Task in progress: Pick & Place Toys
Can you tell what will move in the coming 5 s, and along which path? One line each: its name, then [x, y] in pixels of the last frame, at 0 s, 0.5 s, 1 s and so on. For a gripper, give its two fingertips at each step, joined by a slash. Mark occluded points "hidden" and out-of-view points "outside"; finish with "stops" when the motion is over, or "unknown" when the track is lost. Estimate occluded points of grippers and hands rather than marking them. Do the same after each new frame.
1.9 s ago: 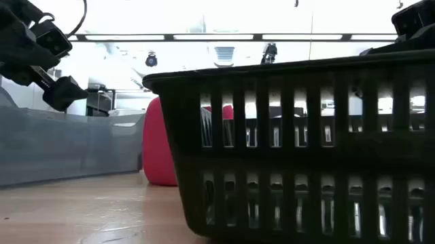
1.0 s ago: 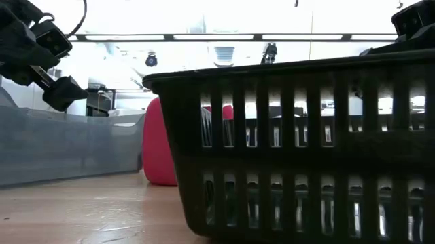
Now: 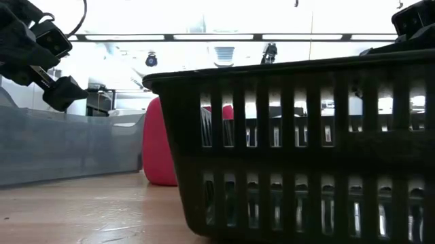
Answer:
robot's left gripper: [87, 96]/[58, 66] [87, 96]/[58, 66] [87, 96]/[58, 66] [87, 96]/[58, 66] [87, 96]/[58, 66] [87, 96]/[58, 66] [87, 96]/[58, 66] [87, 96]/[58, 66] [91, 95]/[65, 65] [101, 94]/[87, 67] [102, 92]/[88, 65]
robot's right gripper: [368, 56]/[338, 67] [368, 56]/[338, 67] [368, 56]/[338, 67] [368, 56]/[338, 67] [368, 56]/[338, 67] [368, 56]/[338, 67] [368, 56]/[338, 67] [368, 56]/[338, 67] [368, 56]/[338, 67] [367, 58]/[337, 66] [365, 42]/[336, 53]

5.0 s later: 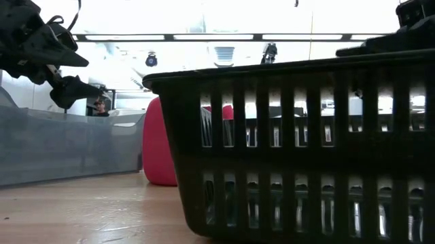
robot's left gripper: [102, 92]/[88, 65] [107, 81]/[89, 57] [111, 86]/[94, 65] [113, 81]/[97, 61] stops
robot's right gripper: [365, 42]/[336, 53] outside/[344, 15] [357, 11]/[330, 40] [338, 62]/[321, 79] [415, 89]/[388, 97] outside outside outside [335, 133]/[335, 133] [322, 103]/[316, 103] [382, 124]/[346, 117]

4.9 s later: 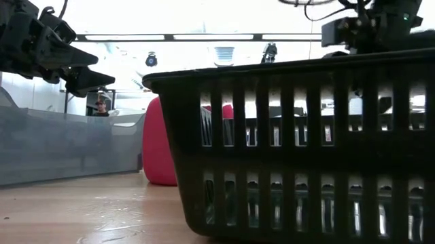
robot's right gripper: [374, 121]/[341, 114] [385, 135]/[353, 131] [376, 162]/[350, 155] [338, 171]/[326, 167] [346, 149]/[317, 146] [367, 158]/[322, 144] [356, 154]/[305, 139] [350, 169]/[297, 154] [360, 180]/[303, 167] [373, 181]/[323, 172] [378, 193]/[322, 183]

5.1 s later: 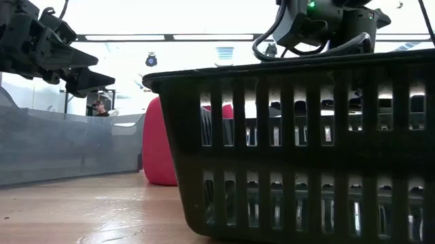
orange and white box: hidden hidden hidden hidden hidden hidden hidden [300, 41] [304, 34] [324, 22] [341, 52]
robot's right gripper: [374, 193]/[325, 184] [379, 180]/[332, 173] [344, 121]/[329, 123] [358, 133]/[330, 136] [386, 186]/[334, 179] [383, 194]/[340, 185] [359, 152]/[324, 149] [317, 80]/[290, 93] [316, 17]/[280, 54] outside/[310, 62] [423, 89]/[333, 122]

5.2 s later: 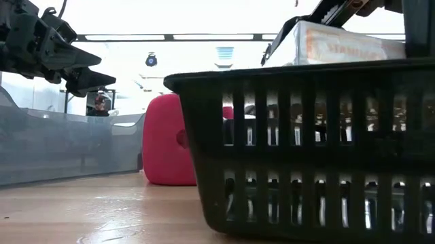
black slotted basket: [317, 149] [325, 150] stops
orange and white box: [343, 76] [366, 140] [375, 197] stops
robot's right gripper: [426, 95]/[337, 125] [425, 97]/[338, 124] [288, 84]/[258, 96] outside [145, 21]/[154, 45] [233, 93]/[230, 100] [263, 122]/[258, 125] [262, 116]/[260, 121] [262, 145]/[261, 148] [264, 187]/[265, 180] [278, 174]/[276, 167]

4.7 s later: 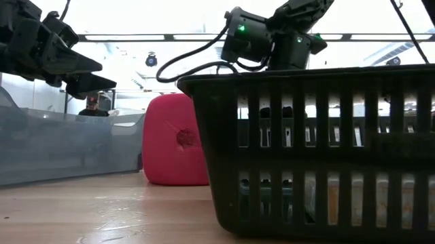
white and blue box: hidden hidden [257, 82] [291, 34] [329, 41] [354, 88] [356, 133] [355, 148] stops
robot's left gripper: [116, 85]/[103, 69] [116, 85]/[103, 69] [116, 84]/[103, 68] [116, 83]/[104, 67] [117, 83]/[104, 67] [117, 83]/[104, 66] [117, 82]/[105, 65] [118, 74]/[105, 55] [118, 72]/[105, 52] [118, 73]/[104, 53] [119, 79]/[107, 59]
robot's right gripper: [266, 180]/[267, 175] [279, 156]/[273, 149] [254, 64]/[247, 80] [289, 6]/[265, 44] [353, 38]/[301, 81] [432, 111]/[333, 132] outside/[328, 121] [288, 61]/[255, 76] outside [187, 9]/[184, 26] [194, 28]/[193, 41]

